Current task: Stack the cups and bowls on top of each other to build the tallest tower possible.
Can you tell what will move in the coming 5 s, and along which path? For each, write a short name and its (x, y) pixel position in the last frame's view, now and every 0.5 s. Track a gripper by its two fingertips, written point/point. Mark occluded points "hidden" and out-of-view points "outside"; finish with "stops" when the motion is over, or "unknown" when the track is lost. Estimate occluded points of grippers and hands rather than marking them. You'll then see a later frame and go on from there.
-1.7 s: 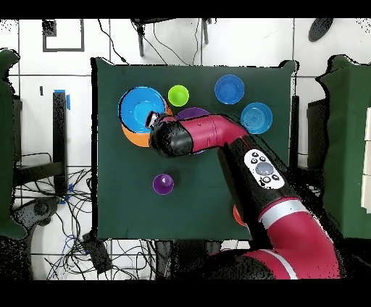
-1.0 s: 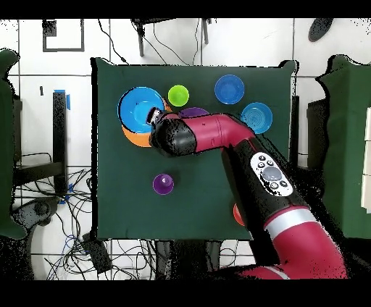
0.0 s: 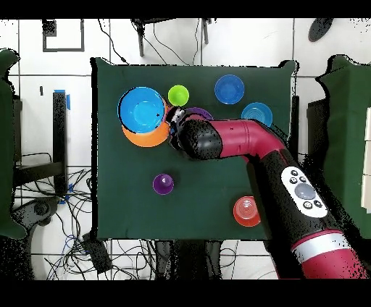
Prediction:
large purple bowl: (193, 131) (193, 131) (193, 131) (193, 131) (193, 131) (195, 134) (199, 140) stops
gripper: (177, 110)/(188, 115) (183, 113)/(193, 118) (194, 117)/(204, 123) (198, 127)/(208, 131) (193, 135)/(203, 140) (196, 142)/(205, 146) (204, 148)/(213, 152) (208, 144)/(217, 149) (208, 140)/(217, 144) (209, 138)/(219, 142) (214, 139)/(224, 143)

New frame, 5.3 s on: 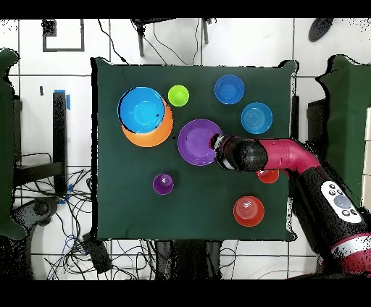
large purple bowl: (201, 142) (201, 142) (204, 142) (208, 143) stops
gripper: (215, 139)/(224, 143) (213, 141)/(222, 145) (213, 143)/(222, 147) (213, 145)/(223, 148) (216, 142)/(225, 146) (222, 138)/(232, 142) (223, 139)/(232, 143) (223, 139)/(232, 143) (225, 140)/(234, 144) (227, 142)/(237, 145) (224, 143)/(234, 146)

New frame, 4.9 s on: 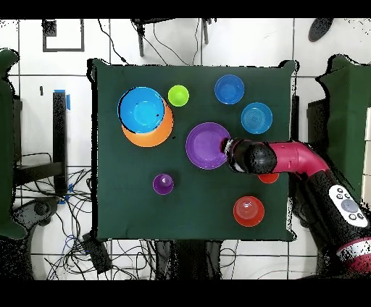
large purple bowl: (209, 145) (208, 145) (205, 144) (204, 144) (203, 137) (197, 134) (180, 132) (170, 125) (166, 121) (153, 117) (136, 116)
gripper: (225, 143)/(234, 146) (220, 145)/(229, 148) (223, 146)/(223, 146) (223, 146)/(223, 146) (222, 144)/(222, 144) (215, 141)/(215, 141) (199, 137)/(199, 137) (191, 130)/(191, 130) (191, 126)/(191, 126) (176, 119)/(176, 119) (159, 118)/(159, 118)

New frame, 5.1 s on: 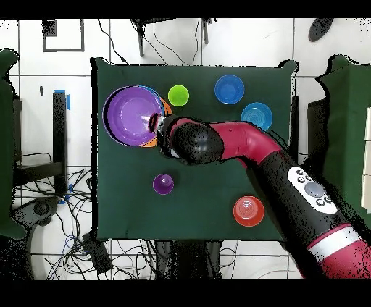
large purple bowl: (133, 116) (140, 116) (145, 114) (142, 108) (138, 104) (139, 105) (140, 107) stops
gripper: (159, 118)/(159, 118) (166, 120)/(166, 120) (170, 118)/(170, 118) (165, 112)/(165, 112) (162, 108)/(162, 108) (162, 110)/(162, 110) (163, 111)/(163, 111) (158, 108)/(168, 113) stops

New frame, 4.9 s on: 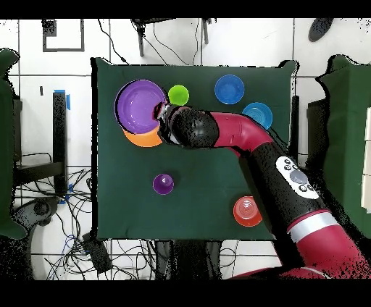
gripper: (159, 107)/(170, 112) (158, 108)/(169, 113) (163, 113)/(163, 113) (165, 115)/(165, 115) (166, 115)/(166, 115) (160, 112)/(170, 117) (160, 112)/(170, 116) (163, 105)/(174, 110) (166, 101)/(177, 106) (177, 108)/(188, 113) (204, 121)/(215, 126)

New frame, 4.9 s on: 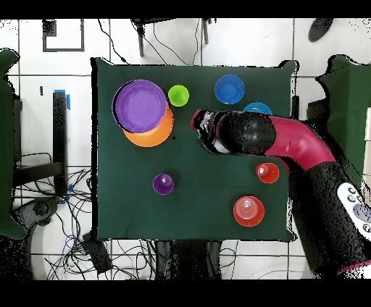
gripper: (200, 119)/(211, 125) (222, 125)/(233, 131) (234, 132)/(244, 138) (241, 136)/(252, 142) (244, 136)/(255, 142) (245, 136)/(256, 141) (245, 141)/(255, 146) (245, 144)/(256, 149) (247, 144)/(257, 148) (251, 144)/(262, 149) (254, 149)/(264, 154)

